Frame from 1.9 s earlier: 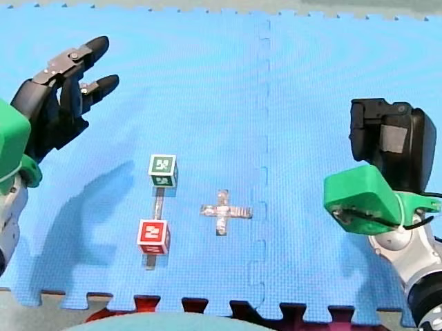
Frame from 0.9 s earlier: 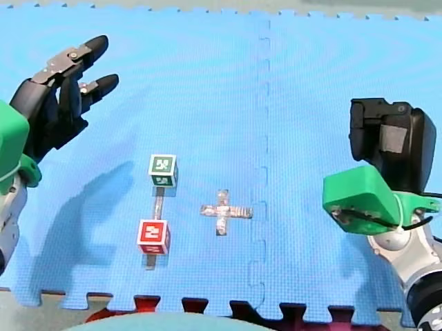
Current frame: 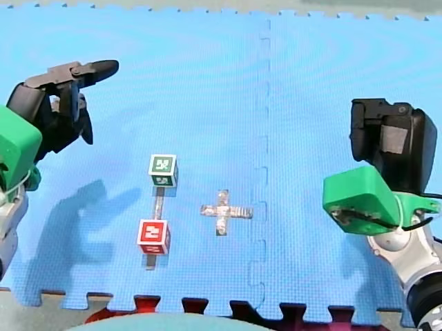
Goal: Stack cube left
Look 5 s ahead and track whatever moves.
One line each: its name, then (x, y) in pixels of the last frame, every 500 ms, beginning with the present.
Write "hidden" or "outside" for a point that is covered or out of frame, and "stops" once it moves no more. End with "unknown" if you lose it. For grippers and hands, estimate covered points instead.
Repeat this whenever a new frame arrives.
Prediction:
robot's left hand: (82, 114) (89, 136) (77, 149) (69, 155) (85, 171) (113, 197) (120, 210) (104, 235) (111, 234) (118, 237) (130, 253)

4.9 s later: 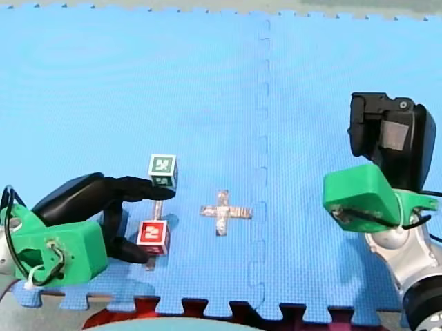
red cube: (153, 237) (153, 239) (151, 241) (149, 244) (149, 243) (150, 241) (151, 237) (154, 234) (155, 242) (158, 241) (161, 233)
robot's left hand: (133, 248) (134, 256) (129, 255) (127, 254) (128, 253) (123, 245) (121, 239) (125, 237) (129, 251) (129, 240) (129, 237)

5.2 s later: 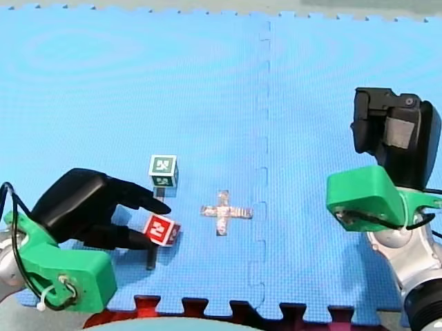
red cube: (162, 230) (167, 215) (178, 187) (189, 160) (201, 166) (219, 173) (230, 173) (222, 180) (217, 182) (223, 180) (225, 187)
robot's left hand: (130, 236) (134, 222) (136, 194) (154, 169) (172, 174) (188, 186) (196, 186) (186, 183) (183, 184) (190, 186) (194, 196)
robot's right hand: (344, 114) (340, 117) (334, 120) (331, 122) (326, 118) (324, 114) (322, 113) (318, 112) (317, 112) (315, 111) (312, 109)

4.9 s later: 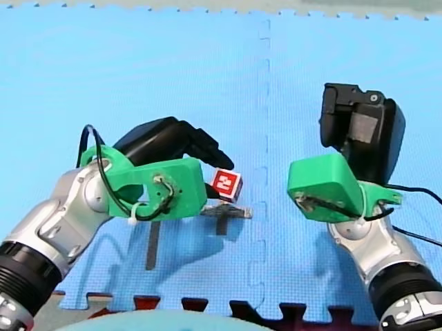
red cube: (226, 185) (223, 191) (222, 193) (219, 196) (218, 197) (218, 197) (218, 197) (216, 198) stops
robot's left hand: (194, 194) (193, 198) (193, 199) (187, 202) (186, 203) (186, 202) (186, 204) (184, 207) (180, 208) (180, 209) (182, 211)
robot's right hand: (312, 109) (312, 108) (312, 109) (311, 109) (311, 108) (309, 109) (305, 109) (302, 105) (299, 100) stops

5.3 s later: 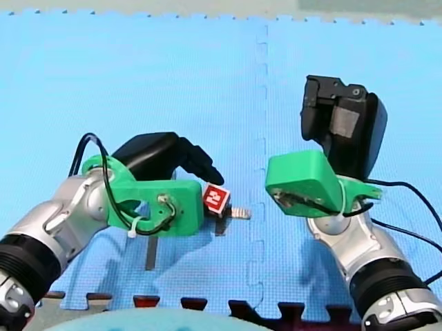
red cube: (215, 201) (216, 199) (217, 195) (216, 193) (218, 193) stops
robot's left hand: (181, 214) (182, 214) (184, 208) (184, 210) (192, 218) (158, 181) (145, 165) (119, 158) (91, 148) (90, 157) (89, 157)
robot's right hand: (294, 101) (291, 101) (289, 102) (288, 101) (290, 101) (288, 102) (286, 103) (286, 107) (291, 115) (291, 117) (300, 120)

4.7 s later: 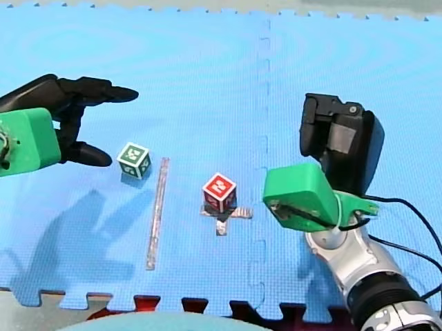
robot's left hand: (90, 158) (87, 152) (88, 145) (83, 146) (84, 151) (89, 163) (87, 180) (86, 188) (89, 191) (94, 190) (95, 190)
robot's right hand: (293, 118) (306, 122) (317, 125) (319, 125) (325, 123) (329, 121) (330, 121) (330, 122) (332, 122) (330, 126) (330, 127)

